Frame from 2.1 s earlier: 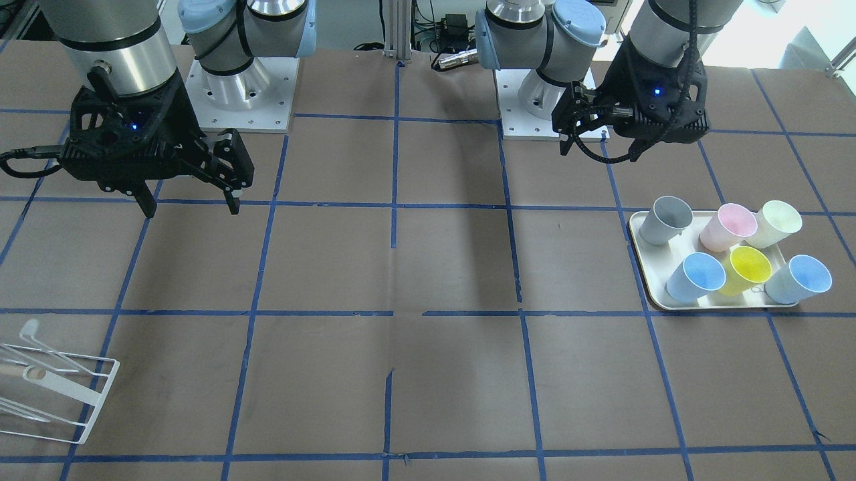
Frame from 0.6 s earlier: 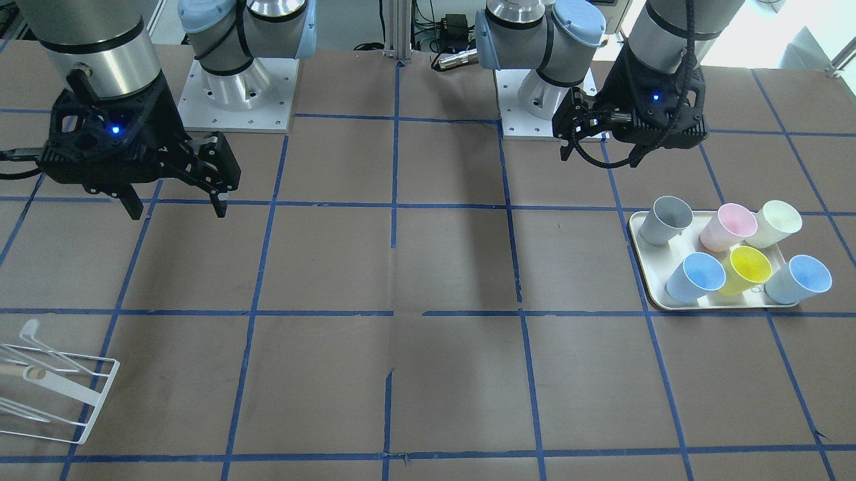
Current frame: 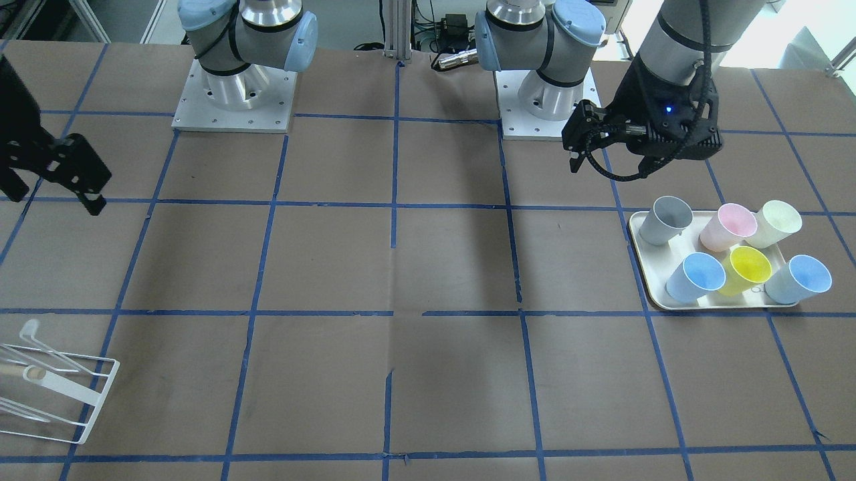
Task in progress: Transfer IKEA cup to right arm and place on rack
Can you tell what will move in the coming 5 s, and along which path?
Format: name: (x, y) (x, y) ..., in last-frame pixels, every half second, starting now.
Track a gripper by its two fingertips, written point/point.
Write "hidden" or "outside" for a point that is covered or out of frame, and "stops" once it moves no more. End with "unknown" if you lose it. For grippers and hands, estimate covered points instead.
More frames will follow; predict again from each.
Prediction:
light blue cup: (695, 278) (695, 278) (695, 278) (695, 278) (695, 278) (694, 278) (692, 278) (691, 278) (689, 277) (646, 242) (599, 205)
robot's left gripper: (637, 174)/(575, 168) (693, 191)/(631, 183) (752, 217)/(694, 202) (774, 262)/(721, 241) (761, 282)/(713, 258) (748, 290)/(704, 264) (741, 295)/(700, 270) (719, 291)/(704, 281) (711, 287)/(709, 286) (694, 269)/(693, 268) (618, 211)/(618, 211)
robot's right gripper: (108, 206)/(38, 194) (33, 192)/outside outside outside (19, 181)/(27, 175) (59, 177)/(78, 180) (121, 174)/(142, 193) (178, 127)/(199, 166) (218, 106)/(241, 147) (290, 81)/(301, 127) (313, 64)/(323, 110)

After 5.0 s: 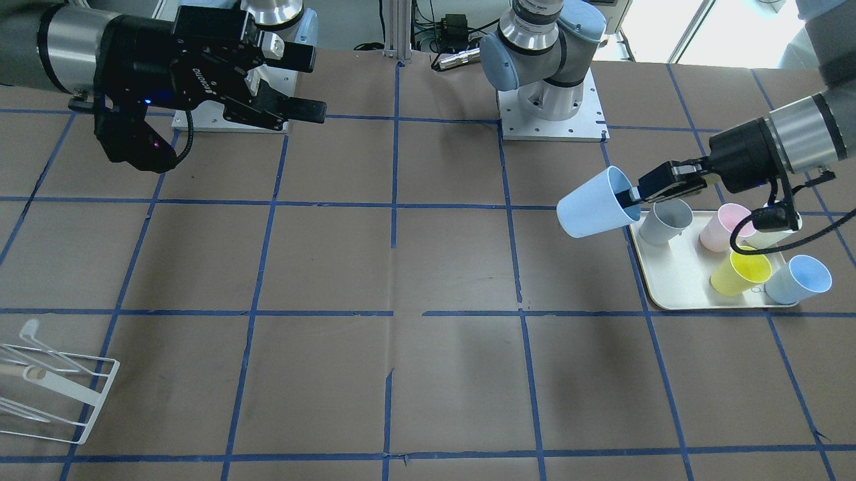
light blue cup: (597, 203) (530, 157) (464, 110) (410, 75) (398, 83) (391, 87) (386, 88) stops
robot's left gripper: (615, 207)/(614, 207) (527, 129)/(527, 129) (456, 84)/(456, 84) (419, 82)/(420, 82) (414, 95)/(414, 94) (394, 91)/(394, 90) (390, 95)/(390, 95) (388, 95)/(388, 94) (388, 93)/(388, 93) (390, 93)/(392, 88) (433, 103)/(443, 91)
robot's right gripper: (313, 63)/(324, 109) (323, 53)/(332, 101) (325, 60)/(333, 105) (325, 54)/(334, 100) (335, 51)/(343, 98) (339, 59)/(348, 106) (338, 66)/(348, 113) (339, 69)/(348, 114) (348, 79)/(353, 111) stops

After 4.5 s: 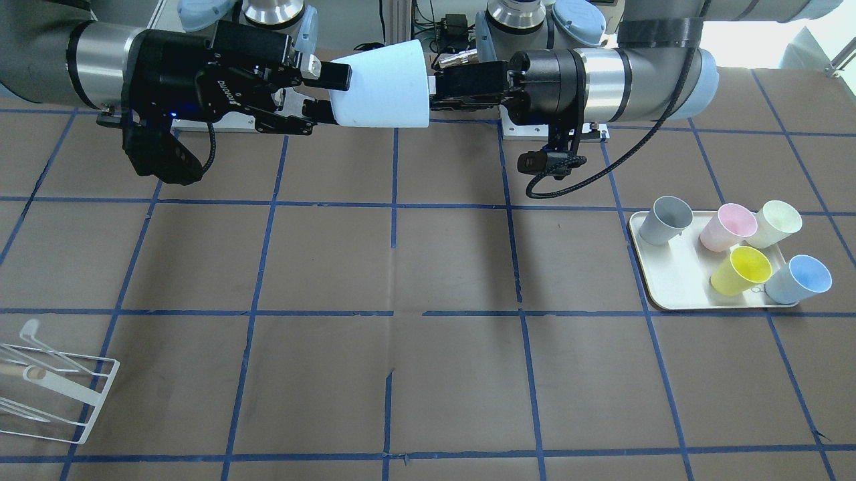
light blue cup: (381, 87) (380, 87) (376, 90) (294, 149) (212, 209) (133, 263) (60, 300) (32, 318) (35, 322) (38, 326) (40, 331)
robot's left gripper: (389, 93)/(391, 88) (427, 101)/(437, 88) (493, 124)/(484, 112) (579, 157)/(541, 158) (622, 160)/(565, 166) (604, 166)/(545, 170) (609, 179)/(550, 180) (617, 177)/(557, 179) stops
robot's right gripper: (348, 80)/(353, 111) (346, 79)/(352, 110) (348, 89)/(344, 117) (323, 135)/(299, 152) (230, 204)/(192, 210) (113, 262)/(62, 259) (44, 295)/outside (41, 306)/outside (48, 310)/outside (56, 318)/(5, 318) (62, 323)/outside

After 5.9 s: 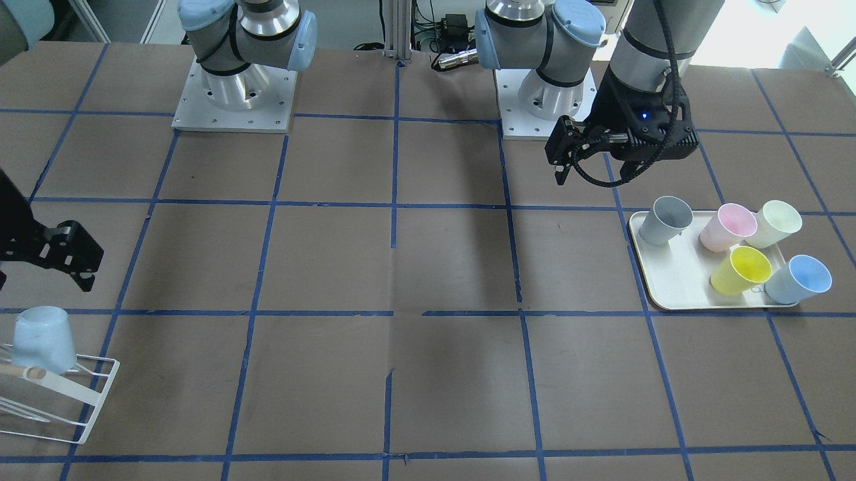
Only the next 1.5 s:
robot's right gripper: (96, 276)/(17, 276) (209, 205)/(133, 204) (256, 177)/(182, 178) (255, 166)/(183, 166)

